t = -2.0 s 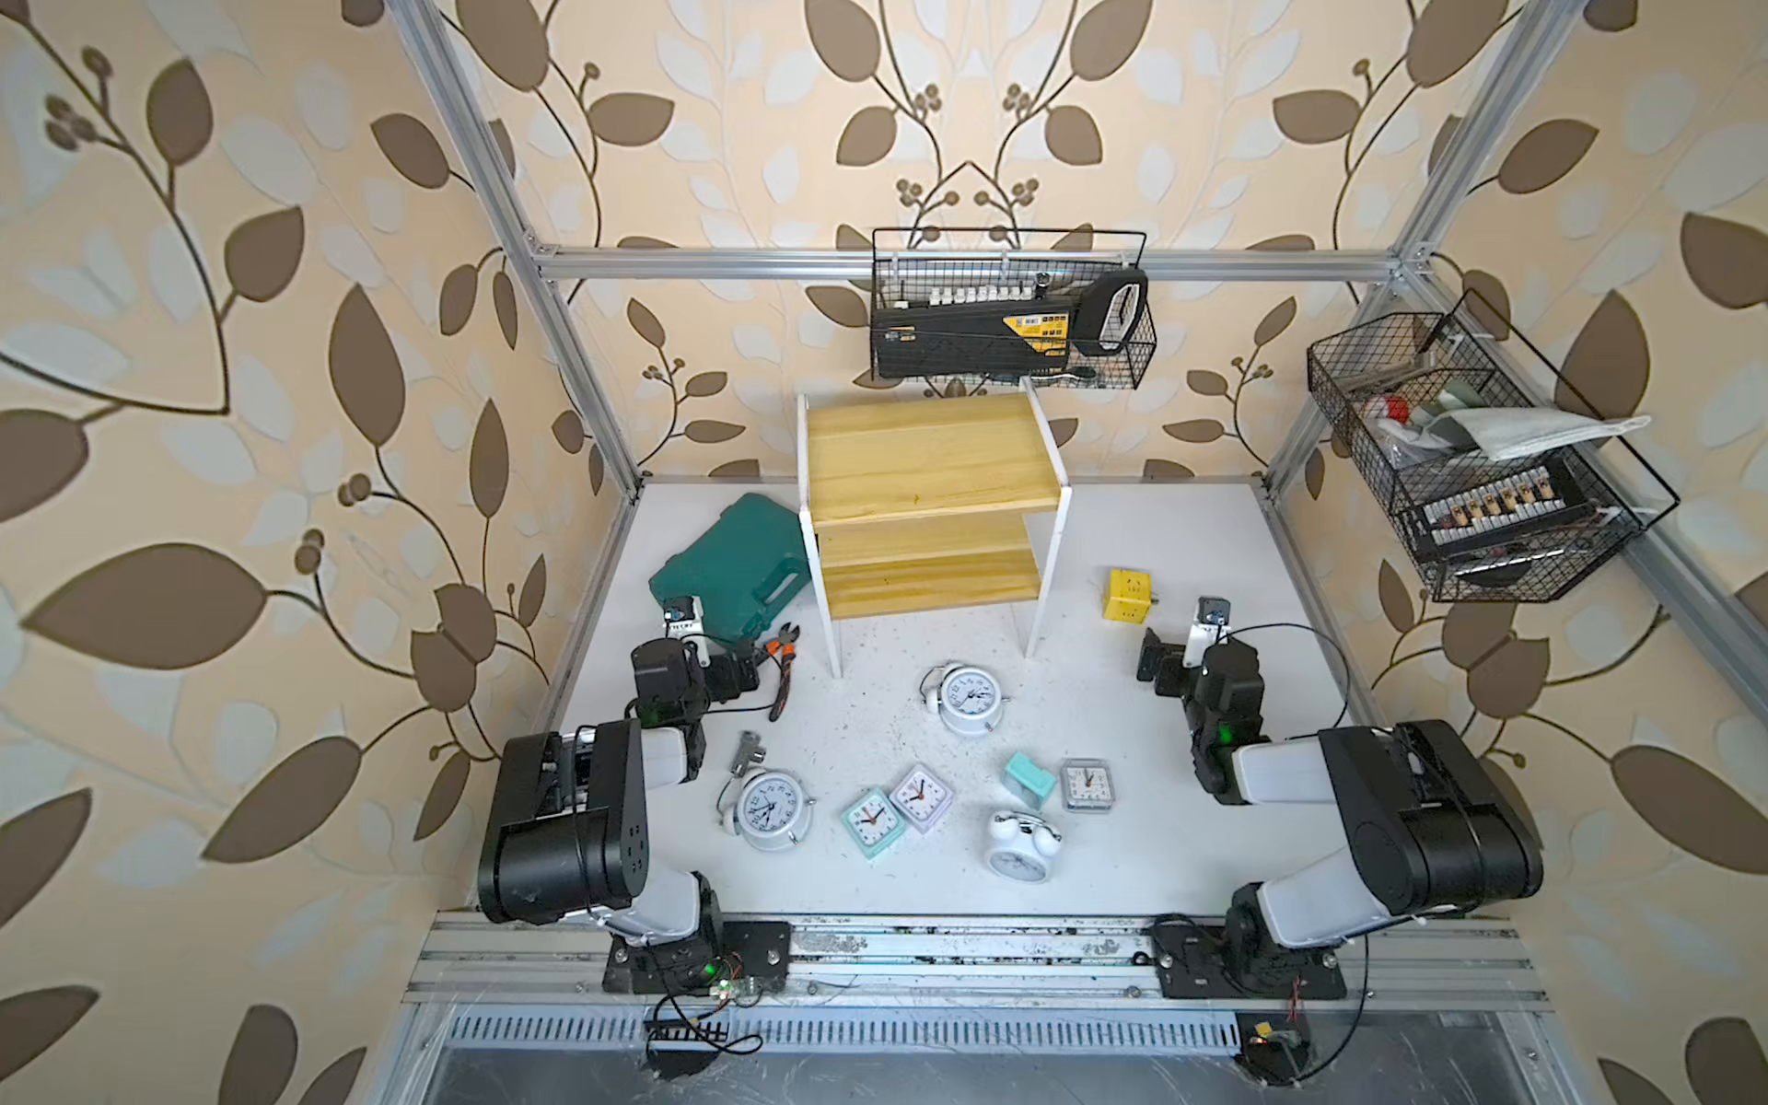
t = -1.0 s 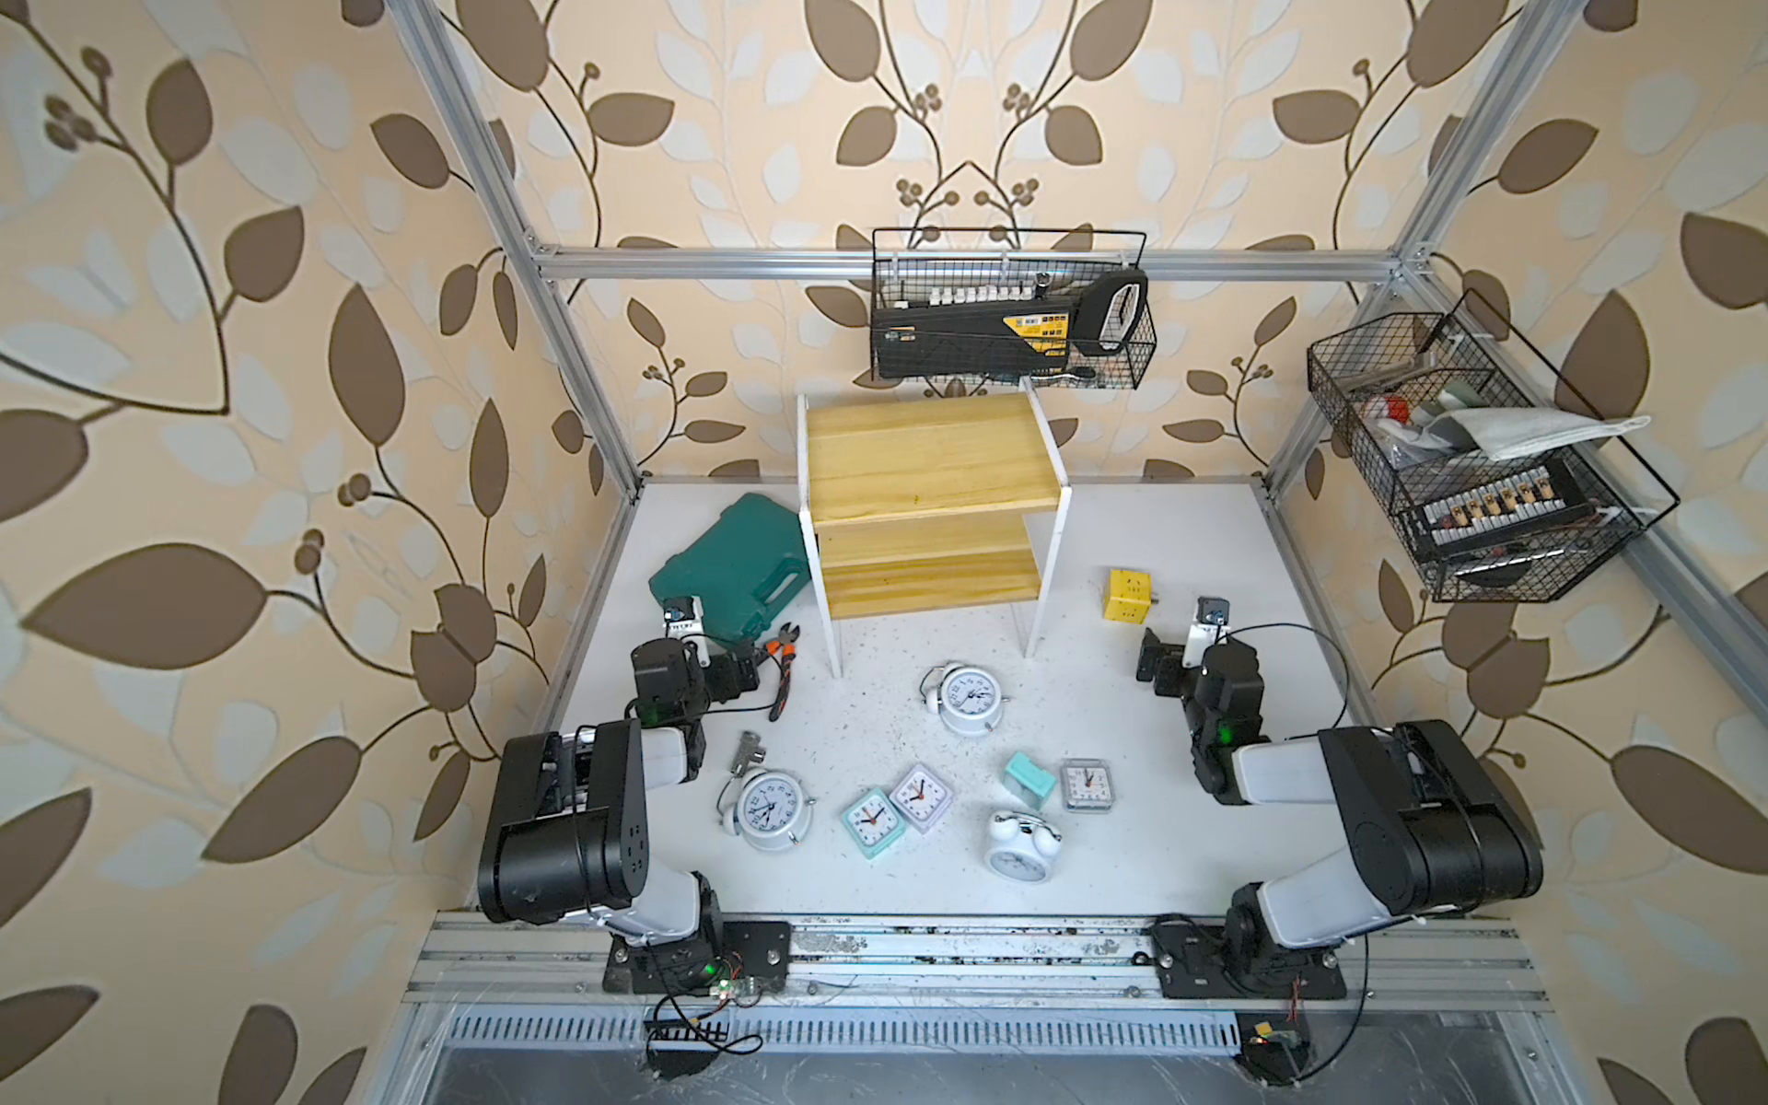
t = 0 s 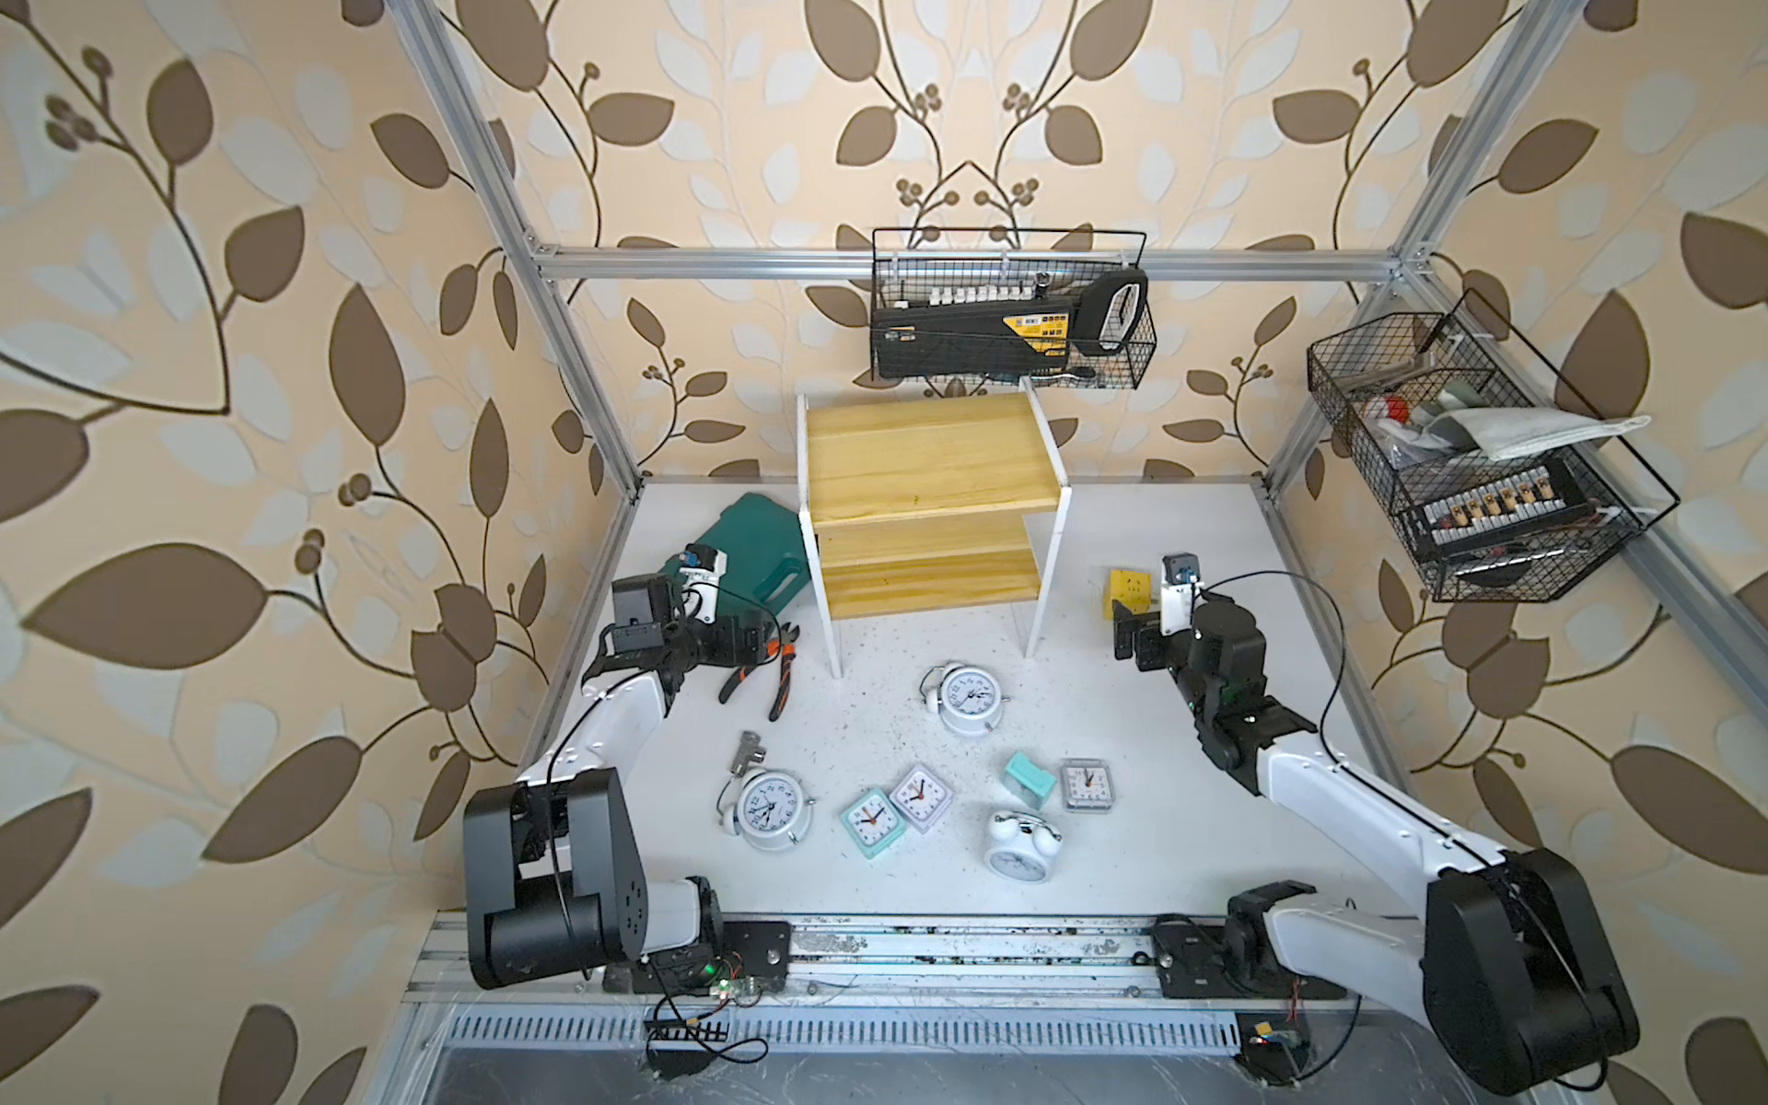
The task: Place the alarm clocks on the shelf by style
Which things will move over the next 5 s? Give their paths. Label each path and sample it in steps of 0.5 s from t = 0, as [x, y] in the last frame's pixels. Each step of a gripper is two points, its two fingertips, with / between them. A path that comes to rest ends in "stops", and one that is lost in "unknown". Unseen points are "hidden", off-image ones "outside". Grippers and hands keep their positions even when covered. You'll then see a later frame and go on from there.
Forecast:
light blue square alarm clock: [873, 820] [873, 820] [873, 820] [873, 820] [873, 820] [873, 820] [880, 795] [899, 746] [916, 728] stops
robot's left gripper: [712, 616]/[773, 622] [749, 654]/[796, 680] [781, 691]/[815, 737] [841, 737]/[870, 792] [855, 782]/[879, 848] [858, 794]/[876, 851] [865, 767]/[876, 816] [887, 707]/[896, 758] [898, 698]/[907, 751] stops
robot's right gripper: [1116, 604]/[1189, 593] [1060, 648]/[1127, 622] [1037, 678]/[1103, 647] [1036, 687]/[1103, 658] [1038, 695]/[1105, 667] [1038, 702]/[1105, 675] [1015, 708]/[1079, 686] [961, 699]/[1009, 698] [924, 704]/[949, 716] stops

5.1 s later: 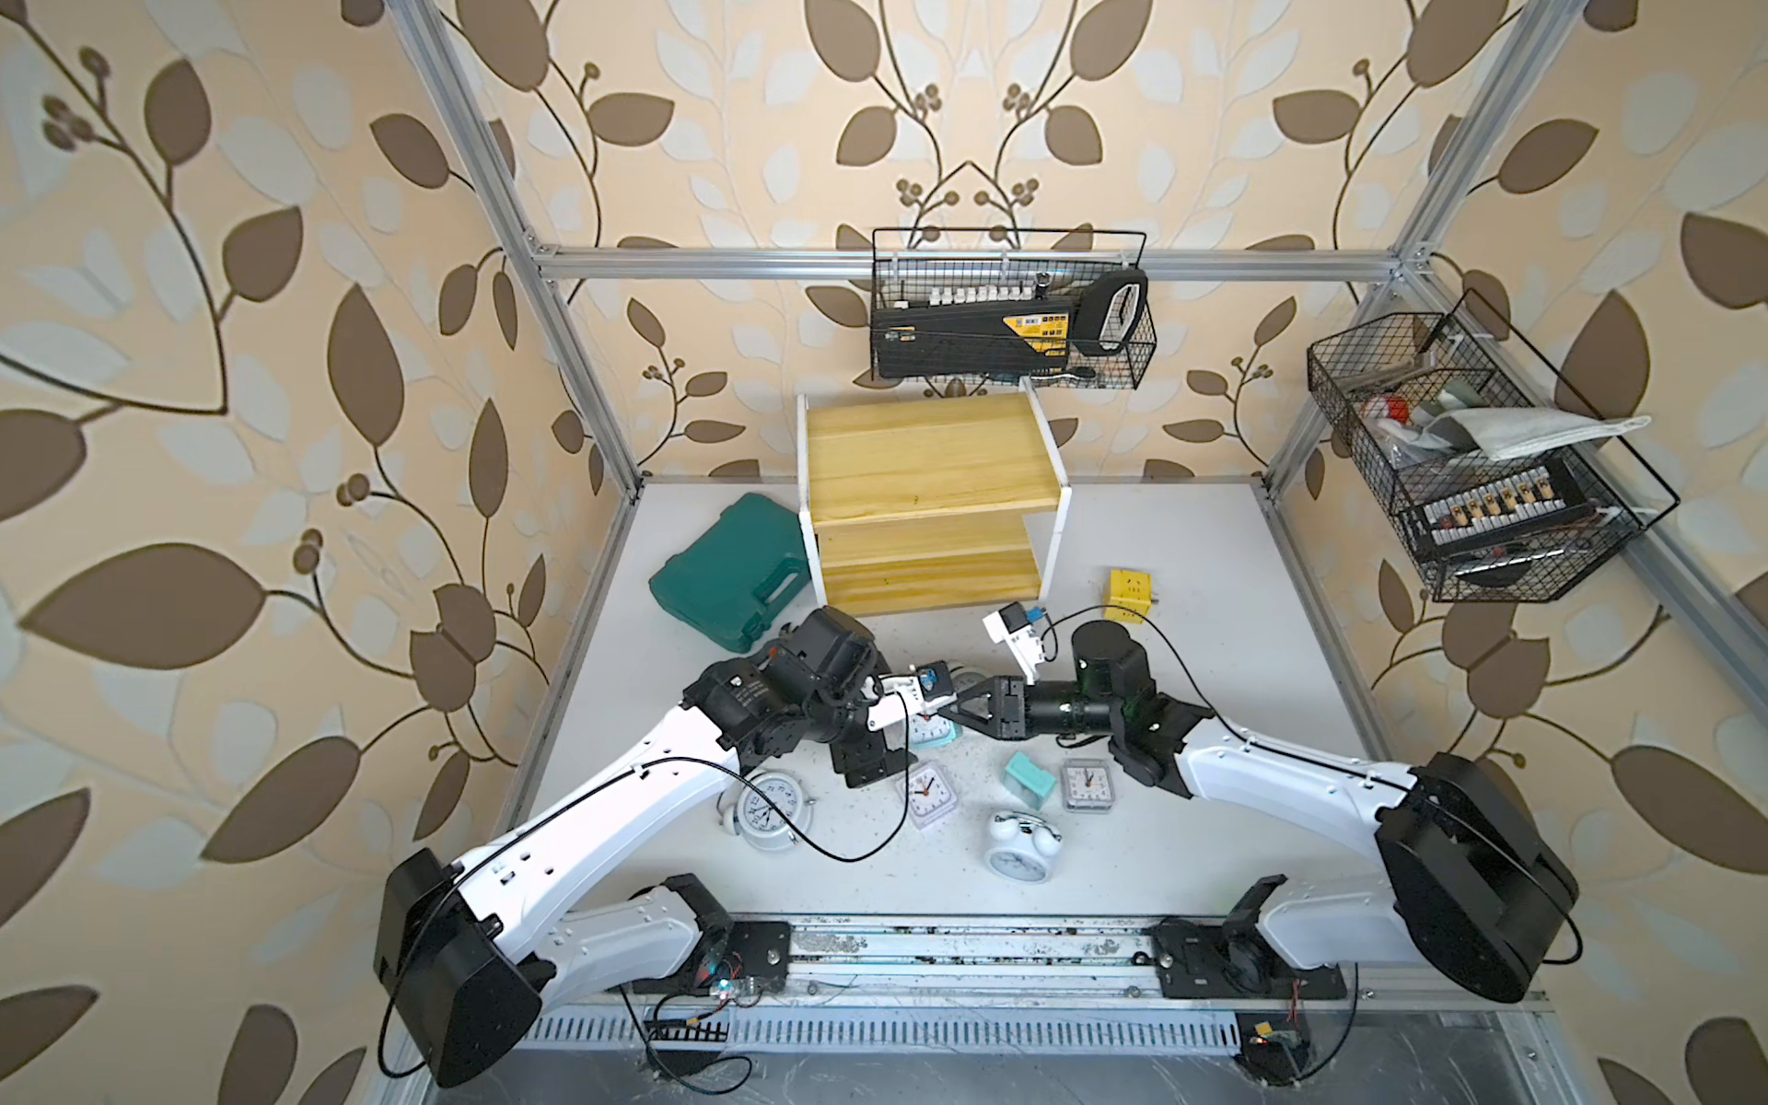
light blue square alarm clock: [931, 724] [956, 715] [970, 735] [967, 729] [960, 736] [949, 731] [934, 721] [922, 702] stops
robot's left gripper: [894, 688]/[911, 758] [900, 697]/[919, 763] [919, 692]/[940, 739] [936, 714]/[947, 738] [938, 721]/[947, 740] [931, 723]/[938, 738] [909, 706]/[921, 721] [899, 691]/[912, 704] [899, 691]/[912, 704] [899, 690]/[914, 704] [867, 662]/[897, 688]
robot's right gripper: [941, 708]/[948, 708] [973, 709]/[973, 703] [985, 732]/[981, 722] [982, 723]/[977, 713] [977, 729]/[971, 719] [974, 742]/[971, 715] [944, 743]/[977, 707] [904, 746]/[957, 698] [888, 717]/[940, 679] [896, 712]/[935, 684] [894, 703]/[933, 676]

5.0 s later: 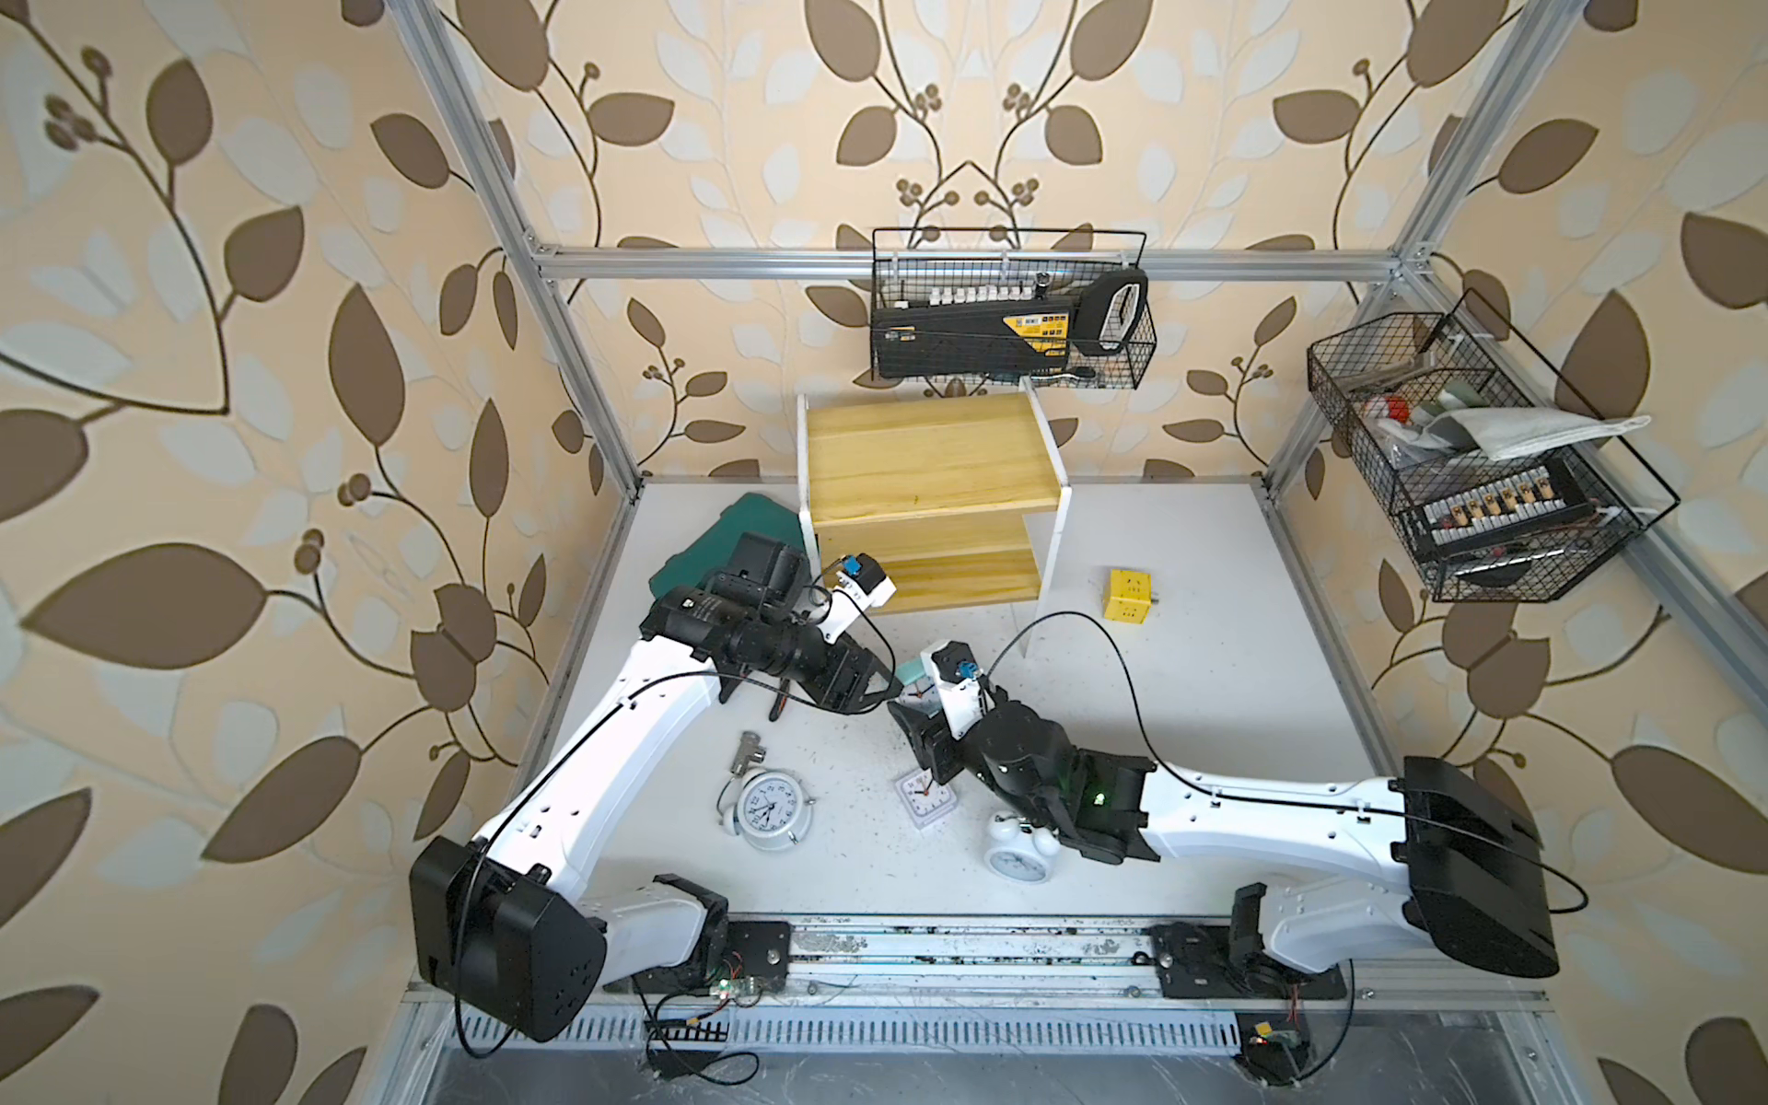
light blue square alarm clock: [917, 691] [893, 643] [878, 602] [869, 572] stops
robot's left gripper: [867, 662]/[897, 688] [799, 649]/[838, 668] [757, 653]/[800, 662] [752, 651]/[794, 657] [754, 652]/[796, 658] [754, 652]/[796, 658] [755, 651]/[797, 658] [764, 651]/[802, 658] stops
robot's right gripper: [894, 703]/[933, 676] [877, 653]/[920, 633] [847, 593]/[893, 580] [842, 571]/[886, 560] [841, 572]/[884, 562] [830, 579]/[886, 565] [836, 571]/[903, 550] [871, 646]/[934, 616] [882, 765]/[937, 725] [897, 797]/[953, 752] [902, 805]/[948, 765]

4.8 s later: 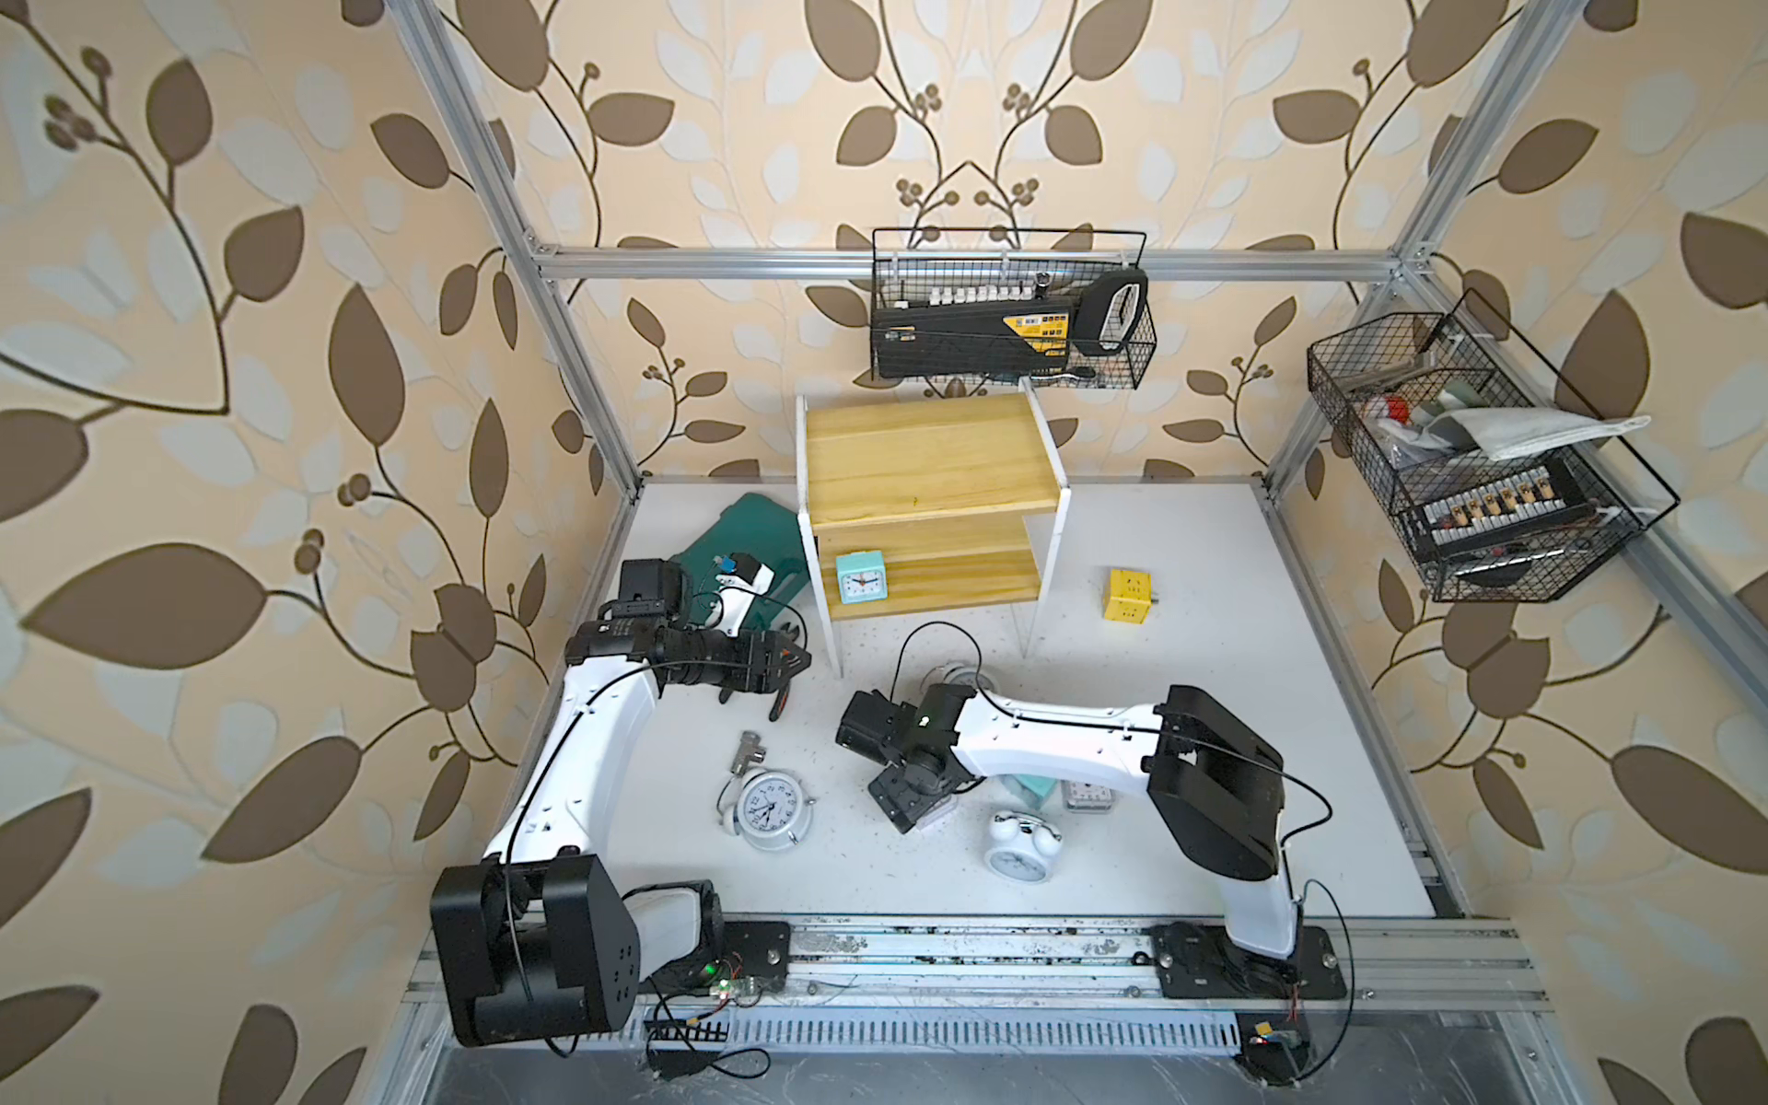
lilac square alarm clock: [925, 793] [925, 793] [923, 782] [912, 727] [904, 665] [907, 605] [923, 575] [929, 567] [922, 568] stops
robot's right gripper: [900, 806]/[950, 763] [904, 803]/[944, 769] [903, 789]/[938, 762] [885, 717]/[922, 696] [883, 663]/[921, 642] [891, 610]/[932, 592] [900, 584]/[943, 570] [905, 565]/[947, 557] [898, 570]/[940, 561] [890, 577]/[942, 564] [889, 585]/[937, 571]

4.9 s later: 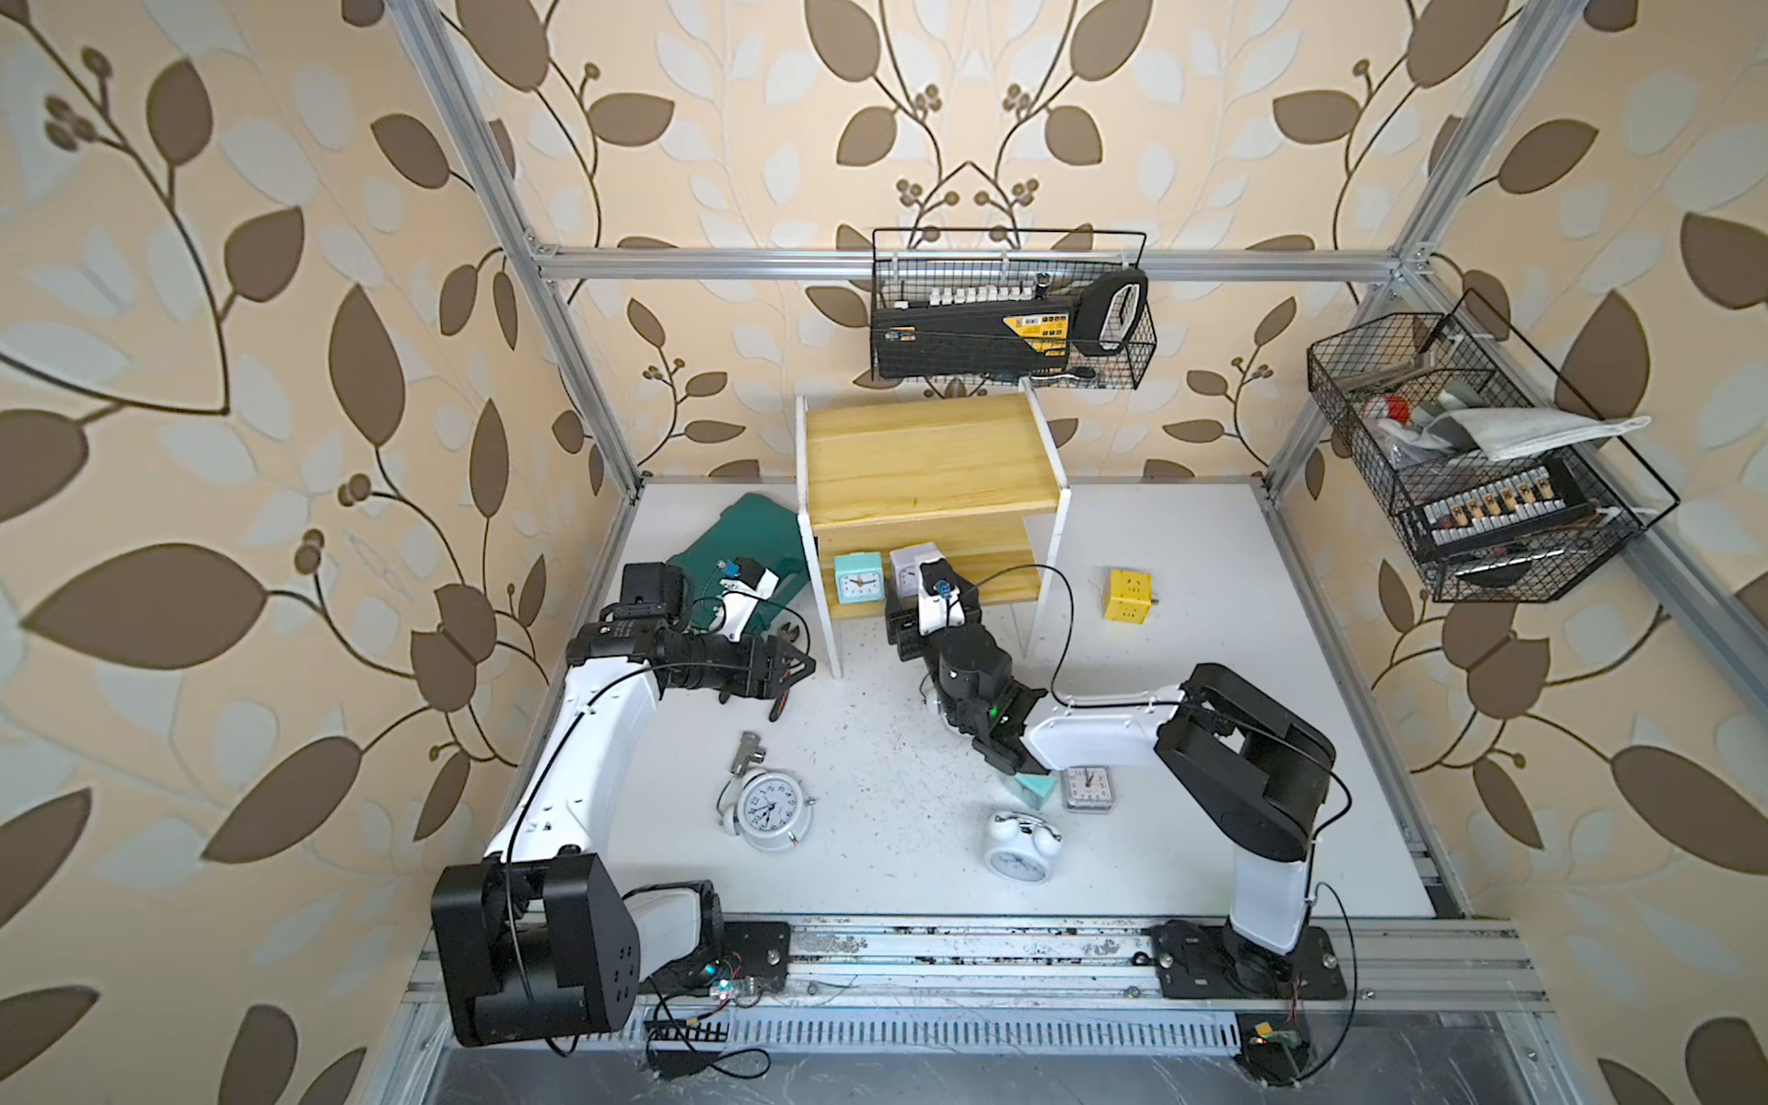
gray square alarm clock: [1086, 785] [1086, 785] [1086, 785] [1086, 785] [1086, 785] [1086, 785] [1088, 785] [1065, 750] [1042, 715] [1000, 672] [976, 629]
robot's right gripper: [888, 581]/[940, 567] [887, 593]/[929, 578] [901, 601]/[959, 578] [982, 676]/[1045, 659] [1048, 734]/[1115, 730] [1056, 774]/[1117, 770] [1064, 774]/[1108, 772] [1067, 753]/[1109, 748] [1018, 704]/[1056, 690] [971, 664]/[1008, 646] [957, 627]/[996, 611]

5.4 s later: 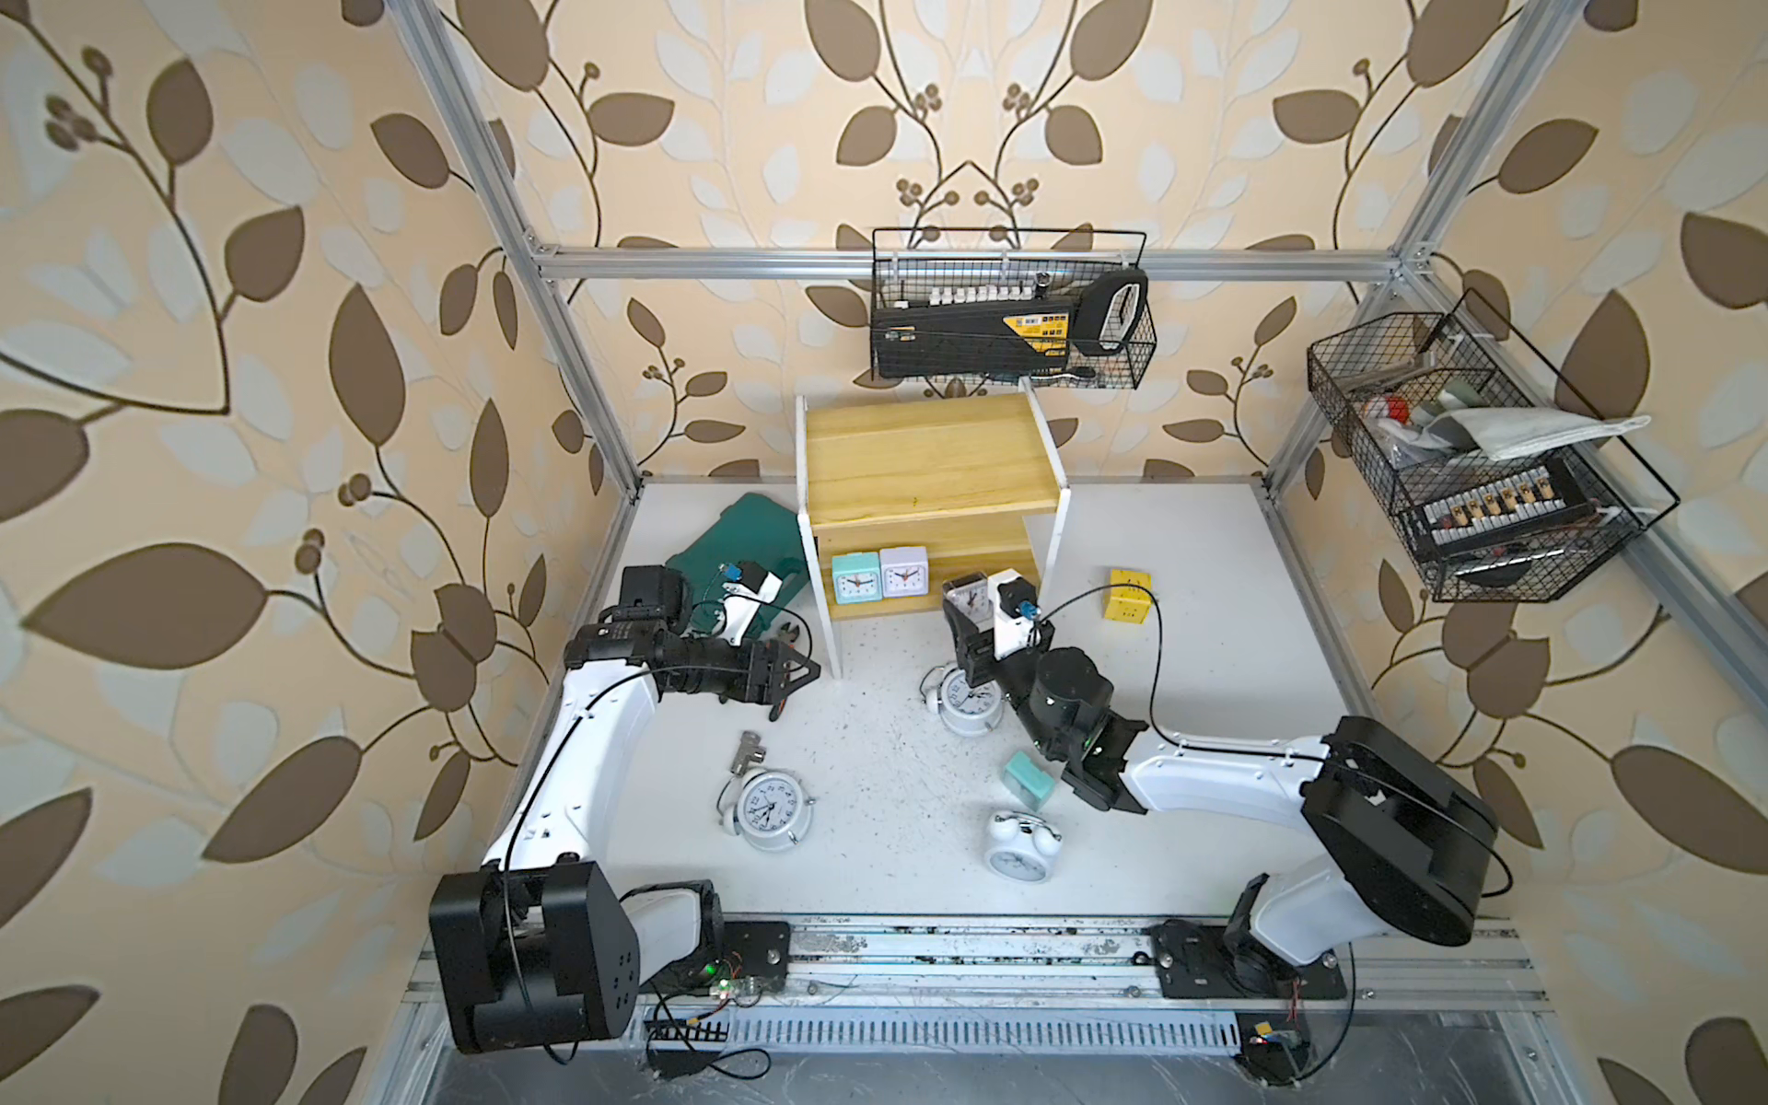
gray square alarm clock: [970, 602] [961, 580] [961, 568] stops
robot's right gripper: [949, 602]/[989, 586] [940, 581]/[981, 567] [943, 565]/[985, 554] [939, 562]/[980, 552] [934, 564]/[982, 552] [939, 566]/[994, 551] [950, 617]/[1003, 593] [965, 665]/[1023, 639] [987, 729]/[1040, 704] [1000, 779]/[1041, 754] [1009, 767]/[1031, 753]

